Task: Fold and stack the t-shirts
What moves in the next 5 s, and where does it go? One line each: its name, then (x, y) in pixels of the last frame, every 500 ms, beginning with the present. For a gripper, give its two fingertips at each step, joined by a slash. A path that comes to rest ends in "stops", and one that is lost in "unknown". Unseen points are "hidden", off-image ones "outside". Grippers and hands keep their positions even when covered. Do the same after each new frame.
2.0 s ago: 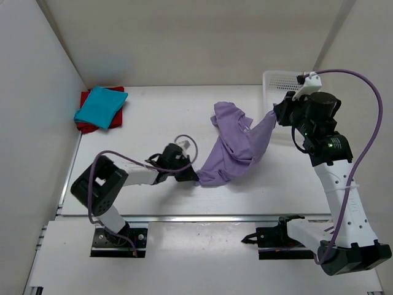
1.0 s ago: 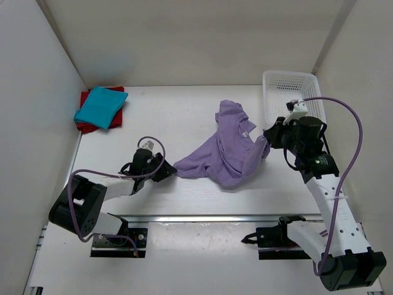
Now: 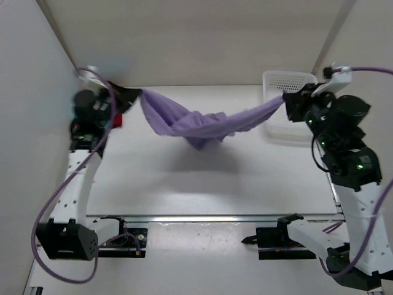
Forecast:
purple t-shirt: (203, 122) (200, 126) (211, 81) (215, 57) (194, 112) (195, 143) (196, 141) (196, 137) (196, 135) stops
robot's left gripper: (141, 90)/(141, 90) (107, 69)/(107, 69) (134, 69)/(134, 69) (100, 33)/(100, 33) (127, 144)/(127, 144) (127, 163)/(127, 163) (126, 154)/(126, 154) (127, 141)/(127, 141) (122, 138)/(122, 138) (118, 136)/(120, 131) (139, 151)/(140, 148)
robot's right gripper: (284, 94)/(286, 94) (280, 34)/(283, 33) (253, 55)/(254, 55) (299, 9)/(301, 8) (251, 161)/(253, 161) (250, 186)/(251, 187) (263, 155)/(264, 156) (253, 129)/(254, 130) (254, 124)/(255, 124) (249, 114)/(253, 115) (255, 163)/(258, 164)

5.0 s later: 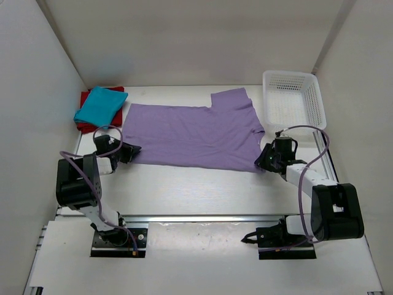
purple t-shirt: (196, 133) (193, 141) (193, 145) (193, 153) (193, 160) stops
robot's left gripper: (138, 150)/(139, 147) (134, 167)/(134, 165) (158, 150)/(159, 150) (166, 172)/(166, 172) (165, 191)/(165, 191) (149, 144)/(149, 144) (122, 129)/(125, 126) (120, 134)/(124, 131) (123, 132)/(123, 132) (125, 128)/(125, 128) (124, 125)/(124, 125)
robot's right gripper: (255, 162)/(258, 163) (258, 176)/(258, 177) (244, 164)/(245, 164) (233, 172)/(234, 172) (236, 191)/(237, 191) (233, 174)/(234, 174) (226, 174)/(227, 174) (223, 174)/(224, 174) (221, 150)/(223, 150) (233, 107)/(239, 107) (238, 106)/(244, 106)

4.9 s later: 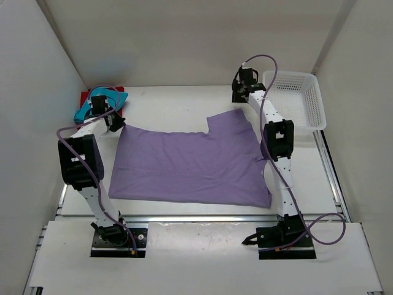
purple t-shirt: (193, 163) (193, 163) (193, 163) (193, 163) (192, 167) (192, 171) (192, 174) stops
robot's left gripper: (124, 124)/(124, 124) (126, 125)/(126, 125) (127, 126)/(127, 126) (122, 130)/(122, 130) (121, 131)/(121, 131) (116, 136)/(116, 136) (116, 150)/(116, 150) (124, 141)/(125, 139) (175, 169)/(176, 168) (170, 177)/(170, 177) (173, 170)/(174, 170)
robot's right gripper: (235, 101)/(242, 101) (239, 109)/(246, 109) (241, 109)/(242, 109) (244, 105)/(245, 105) (251, 139)/(252, 139) (264, 150)/(265, 151) (263, 175)/(264, 175) (260, 172)/(263, 173) (229, 157)/(237, 157) (228, 160)/(229, 160) (221, 180)/(224, 180)

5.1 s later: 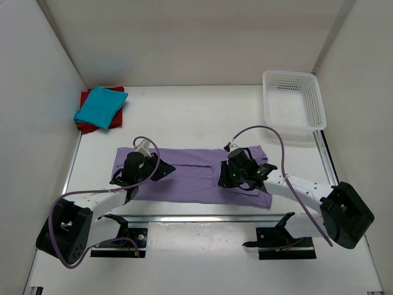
purple t-shirt: (192, 176) (192, 176) (188, 169) (183, 158) (178, 142) (178, 141) (178, 141) (179, 141) (179, 141) (179, 141) (199, 148)
robot's left gripper: (173, 168)/(174, 168) (183, 158)/(185, 158) (168, 165)/(168, 164) (172, 154)/(173, 153) (172, 170)/(174, 169) (178, 180)/(180, 179) (179, 177)/(181, 177) (178, 172)/(180, 171) (169, 160)/(172, 159) (168, 156)/(170, 155) (176, 174)/(180, 173)
robot's right gripper: (219, 183)/(222, 183) (244, 158)/(245, 158) (254, 160)/(255, 160) (226, 157)/(227, 157) (201, 110)/(206, 110) (230, 136)/(231, 136) (240, 133)/(241, 134) (227, 101)/(229, 101) (192, 162)/(199, 160) (173, 165)/(175, 165) (224, 172)/(229, 173)

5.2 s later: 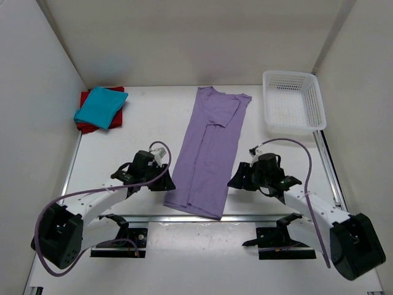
purple t-shirt: (209, 151) (209, 151) (208, 152) (209, 150) (212, 136) (213, 132) (213, 133) (211, 138) (209, 144) (208, 147) (208, 147)
robot's left gripper: (169, 187)/(175, 187) (157, 195)/(165, 194) (168, 200)/(168, 200) (170, 185)/(170, 185) (187, 129)/(187, 129) (187, 132)/(190, 130) (188, 154)/(192, 152) (186, 171)/(188, 170) (183, 177)/(185, 176) (187, 180)/(187, 180) (183, 181)/(183, 181)
robot's right gripper: (228, 184)/(236, 185) (217, 211)/(224, 211) (218, 213)/(219, 213) (221, 195)/(222, 195) (238, 150)/(239, 150) (237, 141)/(238, 142) (238, 131)/(242, 133) (224, 171)/(225, 171) (220, 169)/(221, 169) (202, 159)/(203, 159) (204, 124)/(205, 124)

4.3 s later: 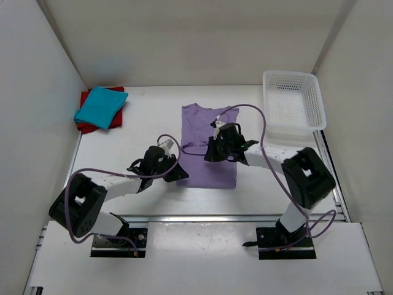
purple t-shirt: (208, 147) (208, 147) (208, 147) (208, 147) (208, 147) (208, 147) (208, 148) (204, 161) (206, 150) (208, 140) (209, 140)
robot's left gripper: (188, 175)/(188, 175) (185, 182)/(185, 182) (176, 178)/(177, 178) (171, 186)/(176, 185) (172, 185)/(178, 184) (175, 184)/(180, 183) (178, 183)/(178, 183) (169, 196)/(169, 196) (177, 141)/(177, 141) (173, 123)/(177, 120) (189, 131)/(194, 129)
robot's right gripper: (205, 158)/(206, 158) (201, 147)/(202, 147) (215, 145)/(216, 145) (216, 142)/(217, 142) (220, 137)/(224, 138) (233, 179)/(240, 180) (233, 184)/(234, 184) (228, 202)/(230, 202) (239, 145)/(240, 145) (233, 116)/(235, 117) (224, 128)/(226, 129)

